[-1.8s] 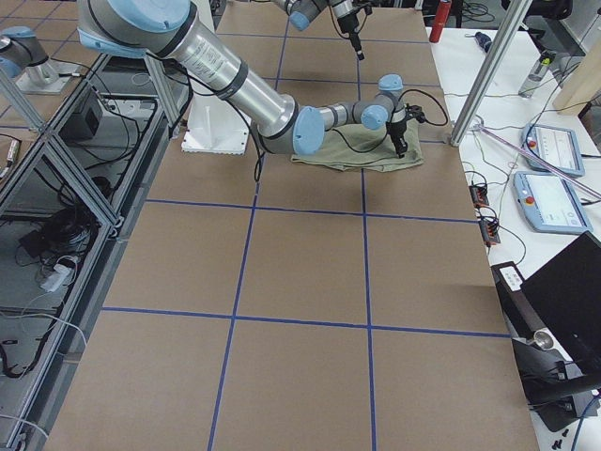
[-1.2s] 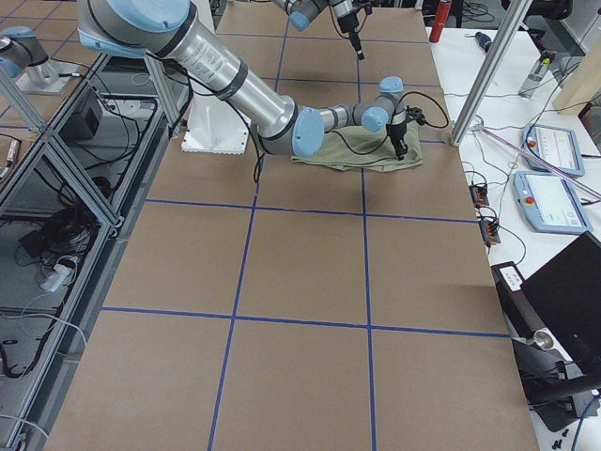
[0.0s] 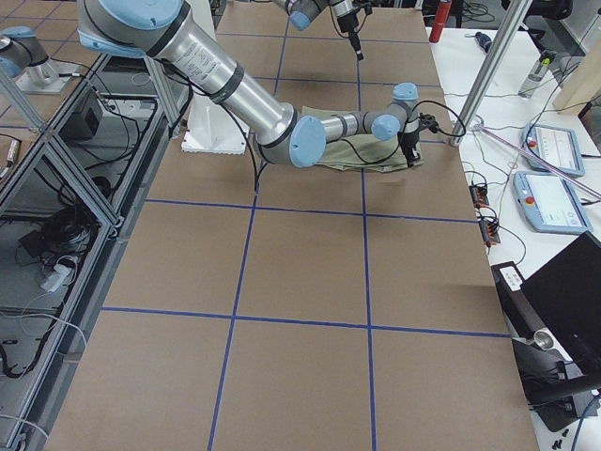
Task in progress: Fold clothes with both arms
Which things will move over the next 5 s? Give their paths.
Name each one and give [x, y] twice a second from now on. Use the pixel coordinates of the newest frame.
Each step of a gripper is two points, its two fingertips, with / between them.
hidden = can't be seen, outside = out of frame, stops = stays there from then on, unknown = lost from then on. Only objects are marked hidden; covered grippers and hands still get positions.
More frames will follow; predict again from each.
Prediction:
robot's left gripper: [360, 58]/[361, 61] [360, 57]/[361, 61] [360, 57]/[361, 60] [360, 57]/[361, 60] [360, 57]/[361, 60] [360, 57]/[361, 60] [360, 57]/[361, 60] [358, 58]/[359, 61] [350, 62]/[353, 64] [328, 80]/[333, 82] [309, 96]/[318, 100]
robot's right gripper: [410, 167]/[410, 167] [401, 153]/[406, 161] [391, 153]/[397, 162] [390, 158]/[393, 162] [392, 159]/[394, 163] [397, 163]/[398, 163] [400, 168]/[404, 174] [403, 156]/[412, 170] [389, 149]/[398, 165] [373, 145]/[377, 164] [361, 146]/[363, 166]

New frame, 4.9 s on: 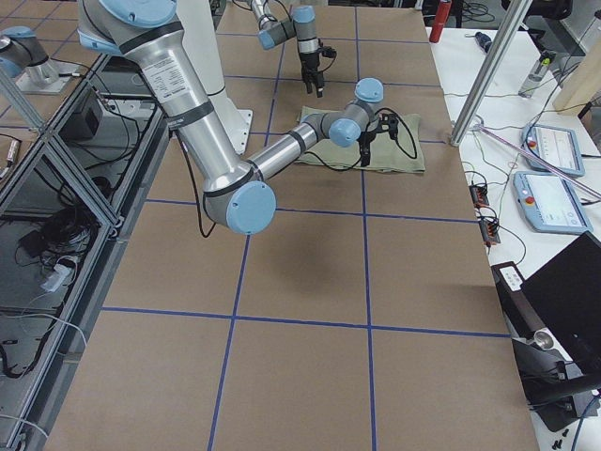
robot's left gripper: [311, 94]/[320, 98] [301, 103]/[310, 109] [301, 106]/[312, 112] [301, 108]/[309, 114] [302, 111]/[307, 114] [303, 111]/[306, 114] [304, 112]/[307, 114] [304, 109]/[305, 109] [299, 107]/[300, 107] stops
robot's right gripper: [362, 146]/[364, 165] [359, 148]/[361, 168] [359, 149]/[360, 169] [358, 150]/[359, 170] [358, 151]/[359, 171] [357, 153]/[358, 173] [357, 155]/[358, 174] [355, 150]/[353, 170] [334, 137]/[327, 155] [315, 139]/[303, 153] [305, 144]/[291, 157]

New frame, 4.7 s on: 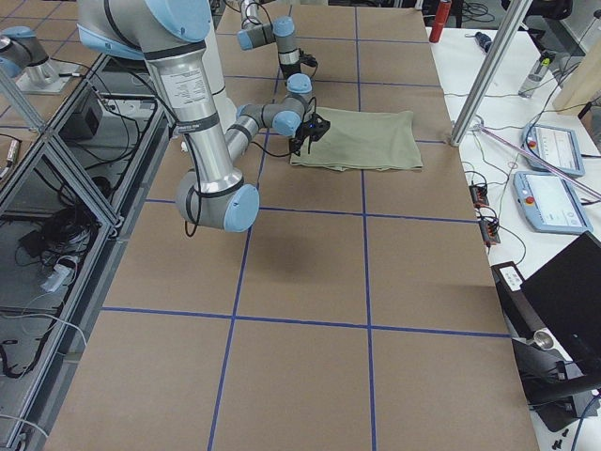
olive green shirt: [358, 139] [358, 139] [358, 139] [358, 139] [358, 139] [357, 139] [353, 138] [346, 137] [338, 135] stops
robot's left gripper: [298, 107]/[299, 107] [298, 107]/[299, 107] [298, 107]/[299, 107] [298, 107]/[299, 107] [298, 107]/[299, 107] [298, 107]/[299, 107] [291, 107]/[292, 107] [271, 99]/[271, 99] [272, 87]/[273, 87] [307, 87]/[307, 88] [334, 90]/[335, 90]
robot's right gripper: [311, 141]/[298, 155] [304, 146]/[290, 159] [304, 151]/[290, 164] [303, 152]/[289, 164] [300, 155]/[293, 161] [298, 153]/[297, 153] [297, 142]/[296, 143] [283, 133]/[282, 134] [288, 121]/[287, 122] [317, 128]/[316, 129] [346, 125]/[345, 126]

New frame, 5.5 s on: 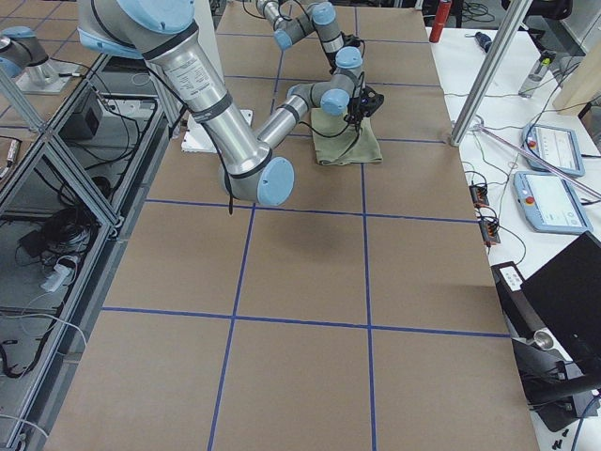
robot's left gripper: [348, 92]/[349, 92] [373, 88]/[381, 89] [373, 79]/[387, 84] [365, 65]/[374, 72] [365, 63]/[373, 69] [366, 61]/[375, 67] [368, 57]/[377, 64] [369, 55]/[377, 61] [369, 52]/[375, 59] [376, 22]/[376, 31] [372, 2]/[366, 13]
robot's right gripper: [361, 124]/[360, 125] [382, 133]/[377, 139] [390, 122]/[375, 137] [369, 116]/[357, 131] [347, 118]/[341, 132] [350, 121]/[349, 135] [366, 124]/[367, 138] [384, 118]/[386, 132] [392, 120]/[395, 134] [393, 144]/[397, 161] [383, 201]/[392, 224]

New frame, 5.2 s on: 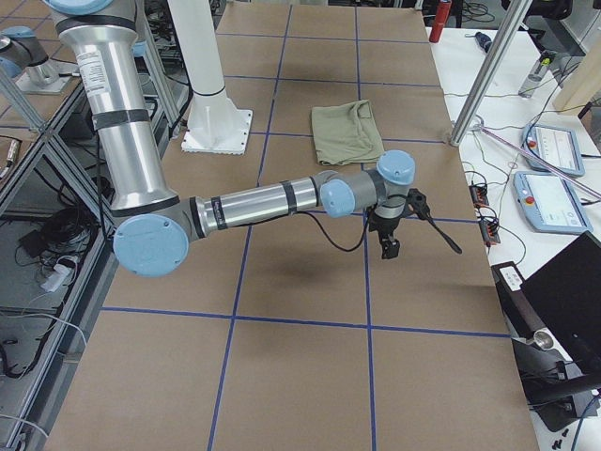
robot's left gripper: outside/[360, 8] outside/[356, 4] outside/[353, 3] outside/[345, 3] outside stops
robot's right gripper: [373, 231]/[385, 256] [345, 274]/[356, 303] [337, 285]/[346, 316] [334, 293]/[341, 325] [329, 297]/[333, 331] [327, 300]/[327, 335] [325, 305]/[322, 342] [329, 285]/[324, 320] [322, 285]/[317, 319] stops

